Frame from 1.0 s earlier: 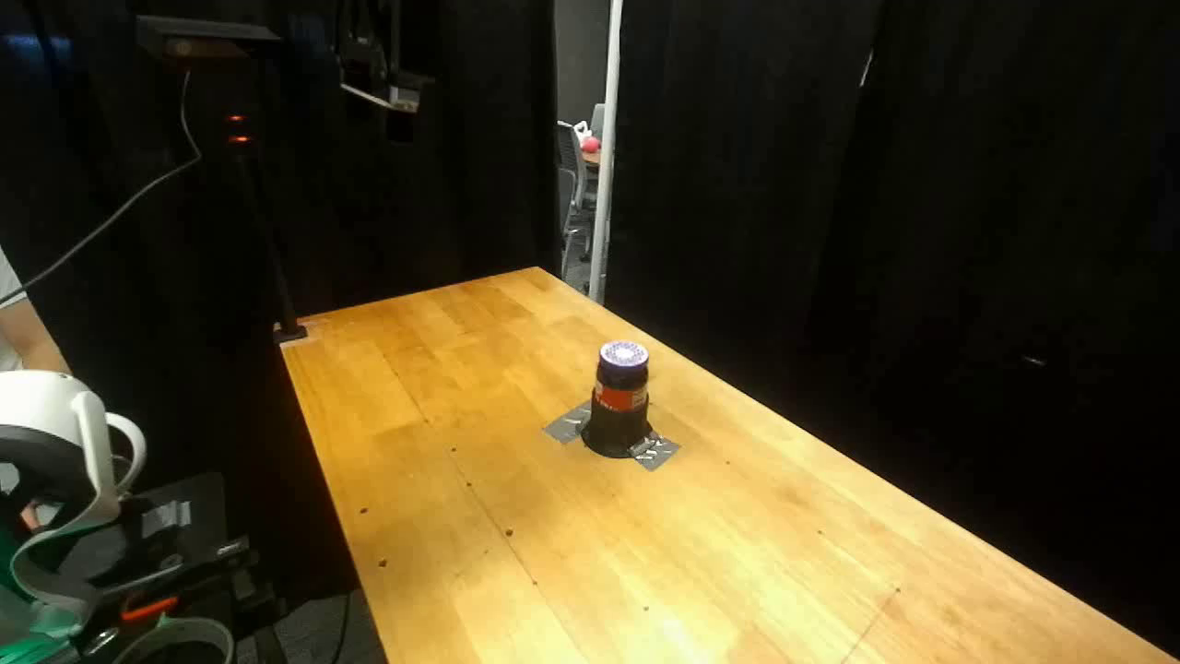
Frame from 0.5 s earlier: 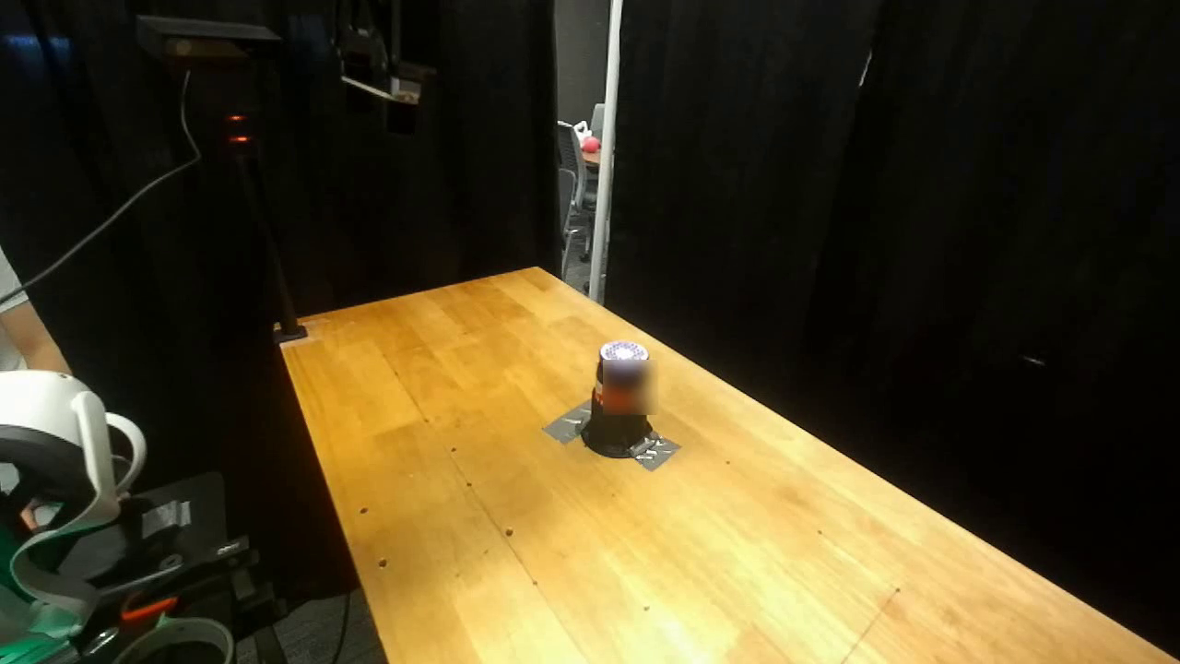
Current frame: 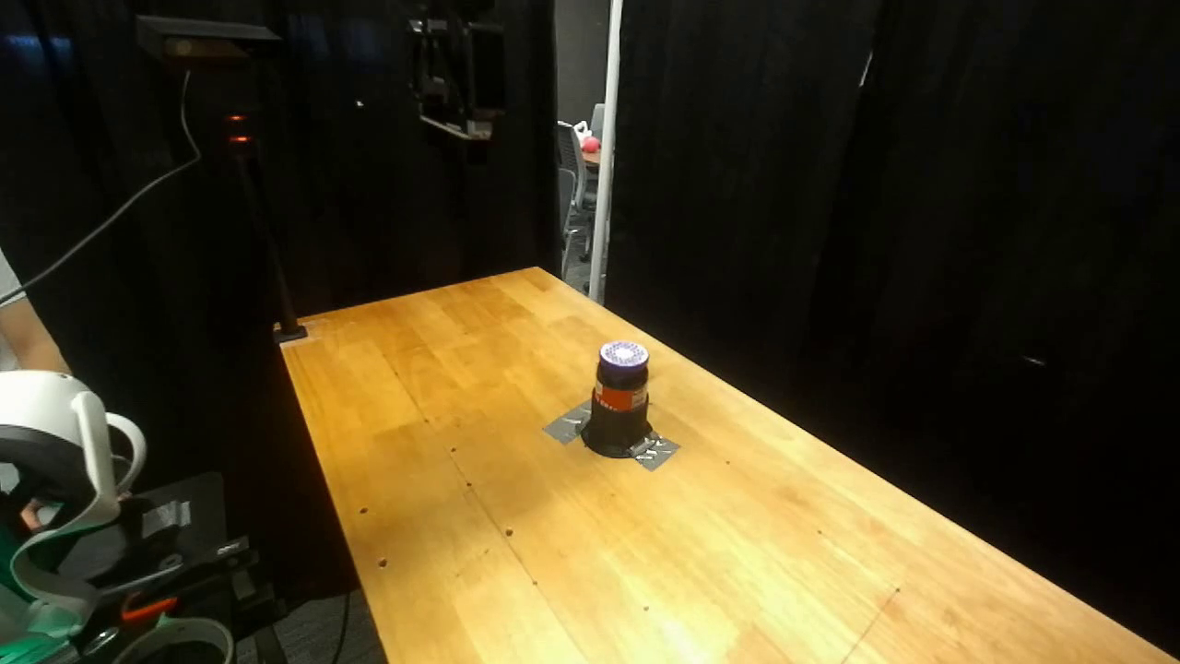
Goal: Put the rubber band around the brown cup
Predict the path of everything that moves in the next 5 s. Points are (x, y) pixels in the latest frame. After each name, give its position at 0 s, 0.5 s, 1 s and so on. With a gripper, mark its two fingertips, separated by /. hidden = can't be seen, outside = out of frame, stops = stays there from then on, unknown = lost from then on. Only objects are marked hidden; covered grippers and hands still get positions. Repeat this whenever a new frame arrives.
rubber band: (455, 127) (555, 203) (616, 279) (636, 315) (638, 334) (637, 347) (636, 355) (637, 360) (637, 363) (628, 367) (617, 370)
gripper: (476, 163)/(438, 145) (582, 239)/(545, 219) (634, 311)/(596, 286) (653, 348)/(616, 320) (655, 365)/(619, 334) (652, 376)/(617, 345) (648, 387)/(614, 354) (653, 385)/(620, 350) (662, 387)/(630, 352) (639, 399)/(606, 364) (623, 398)/(590, 361)

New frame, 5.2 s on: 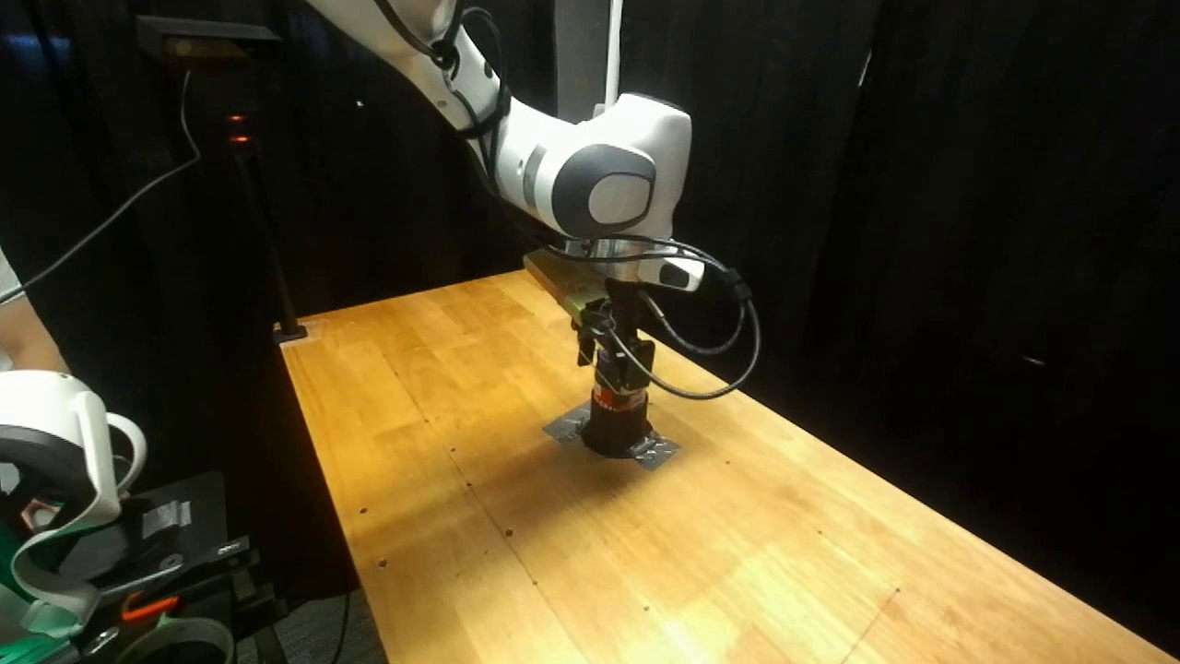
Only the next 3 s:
rubber band: (612, 371) (608, 383) (596, 380) (604, 379) (605, 380) (600, 390) (592, 402)
gripper: (617, 404)/(584, 366) (606, 408)/(584, 382) (593, 395)/(589, 391) (591, 390)/(587, 386) (589, 374)/(585, 370) stops

